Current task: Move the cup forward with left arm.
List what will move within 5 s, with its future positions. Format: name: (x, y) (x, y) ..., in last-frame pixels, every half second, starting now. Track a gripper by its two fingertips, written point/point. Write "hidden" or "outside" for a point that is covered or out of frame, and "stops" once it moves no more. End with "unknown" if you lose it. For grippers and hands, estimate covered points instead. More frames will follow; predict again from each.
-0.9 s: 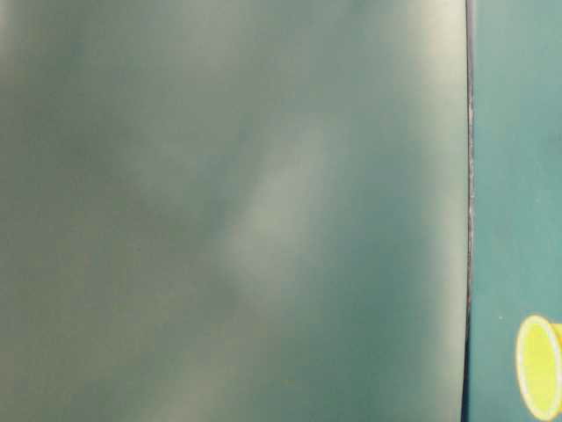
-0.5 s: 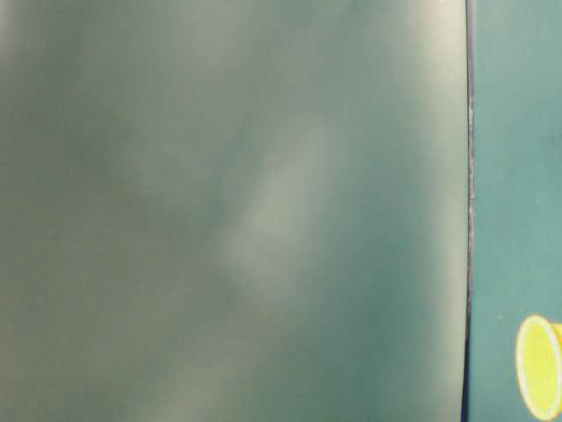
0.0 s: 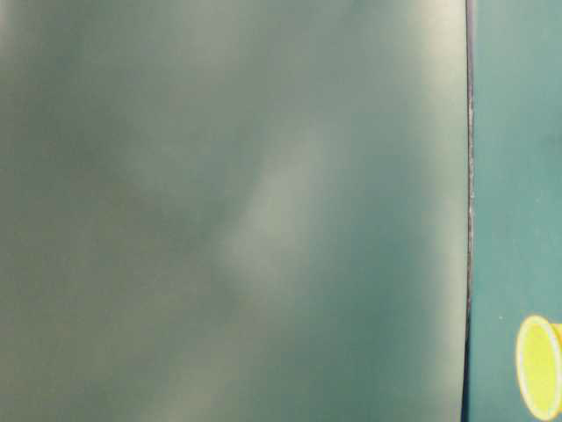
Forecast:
yellow plastic cup: (544, 367) (544, 367) (544, 367) (544, 367) (543, 366) (543, 364) (542, 361) (546, 368) (554, 386) hidden hidden
robot gripper: outside outside (448, 404)/(479, 420) outside outside outside (551, 363)/(560, 387) (556, 370)/(560, 397) (560, 388)/(560, 415) outside outside

